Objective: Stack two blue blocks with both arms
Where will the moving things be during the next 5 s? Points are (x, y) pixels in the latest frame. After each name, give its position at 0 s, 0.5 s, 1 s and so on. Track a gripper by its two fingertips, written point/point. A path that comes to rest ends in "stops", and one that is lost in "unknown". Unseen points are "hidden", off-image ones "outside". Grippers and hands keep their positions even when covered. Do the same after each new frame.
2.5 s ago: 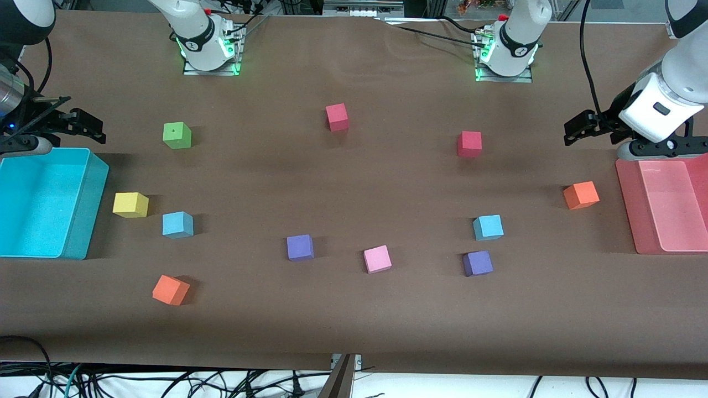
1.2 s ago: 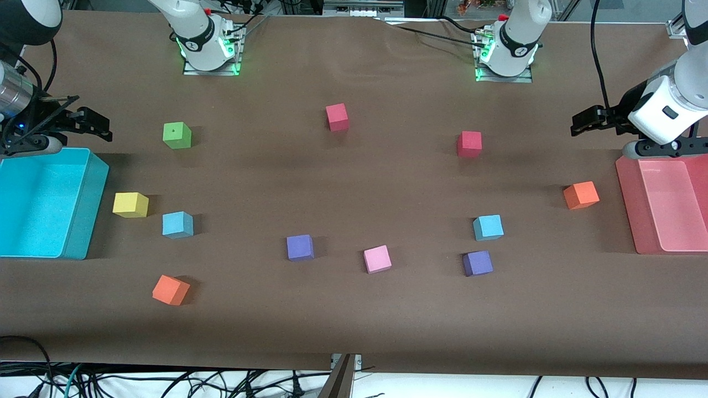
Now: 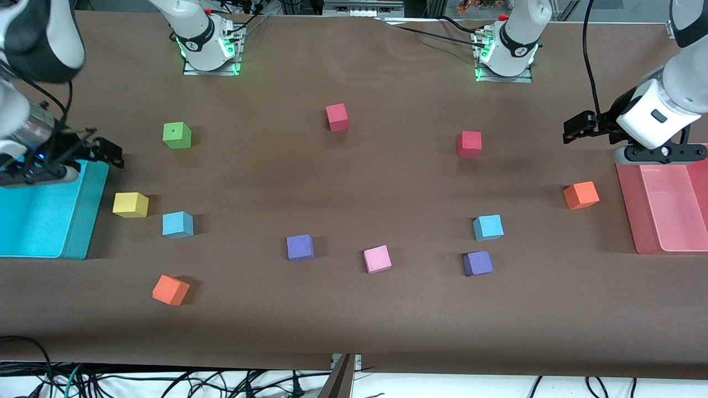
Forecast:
light blue block: (177, 224) (177, 224) (177, 224) (177, 224) (178, 225) (224, 215) (291, 198) (341, 187) (350, 190) stops
robot's left gripper: (565, 139)/(608, 139) (574, 148)/(618, 149) stops
robot's right gripper: (80, 168)/(119, 164) (118, 211)/(152, 208) (148, 224)/(178, 221) (159, 225)/(188, 222) (169, 229)/(187, 227) (186, 205)/(206, 203) (269, 188)/(289, 188) (337, 187)/(356, 187) (342, 192)/(360, 192) (341, 191)/(370, 191) (312, 187)/(345, 179)

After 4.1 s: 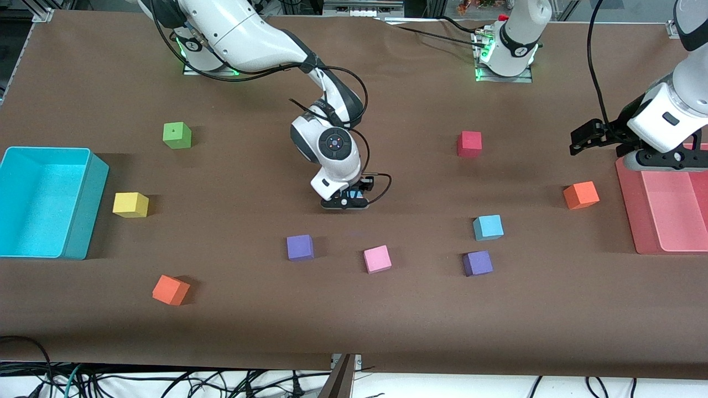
robot's left gripper: (573, 151)/(615, 152) (572, 151)/(615, 152) (572, 151)/(614, 152) (571, 151)/(613, 152) (571, 152)/(614, 153) (561, 171)/(602, 172) (511, 220)/(548, 222) (488, 230)/(519, 231) (471, 226)/(500, 226) stops
robot's right gripper: (342, 192)/(361, 192) (342, 191)/(371, 191) (306, 184)/(338, 174) (313, 170)/(337, 151) (317, 182)/(334, 158) (325, 188)/(338, 163) (333, 192)/(345, 166) stops

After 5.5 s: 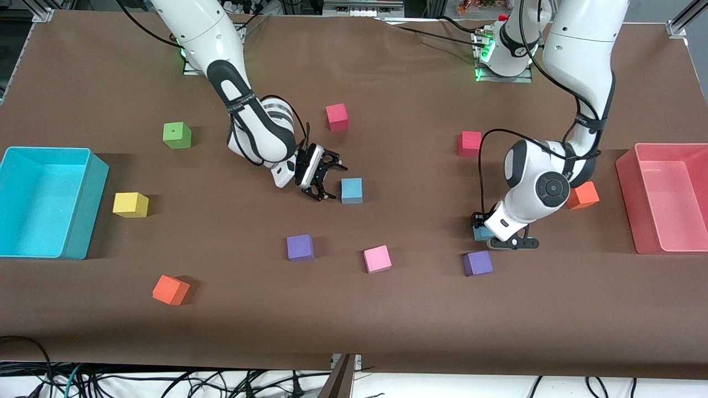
light blue block: (487, 228) (491, 230) (470, 215) (393, 196) (370, 191) (354, 186) stops
robot's left gripper: (475, 226)/(495, 226) (480, 228)/(499, 229) (460, 209)/(480, 208) (383, 190)/(403, 187) (348, 187)/(367, 183) (342, 189)/(360, 185) (340, 187)/(358, 183) (339, 185)/(357, 180) (337, 186)/(362, 179) (336, 192)/(367, 183) (396, 198)/(429, 186)
robot's right gripper: (335, 196)/(346, 170) (338, 195)/(348, 169) (338, 195)/(348, 169) (339, 195)/(349, 169) (339, 195)/(349, 169) (339, 195)/(349, 169) (339, 195)/(349, 169) (339, 195)/(349, 169) (339, 195)/(349, 169) (337, 196)/(347, 170) (325, 183)/(338, 158)

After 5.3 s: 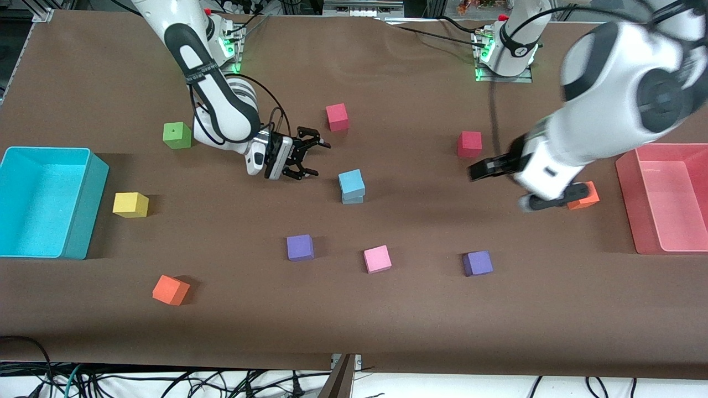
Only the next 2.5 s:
robot's left gripper: (471, 177)/(507, 169) (545, 157)/(588, 153) (574, 151)/(617, 147) (583, 142)/(627, 138) (579, 141)/(624, 138) (570, 139)/(615, 137)
robot's right gripper: (318, 173)/(330, 147) (294, 161)/(304, 137) (231, 161)/(249, 142) (160, 161)/(192, 148) (90, 152)/(133, 145) (63, 138)/(107, 141)

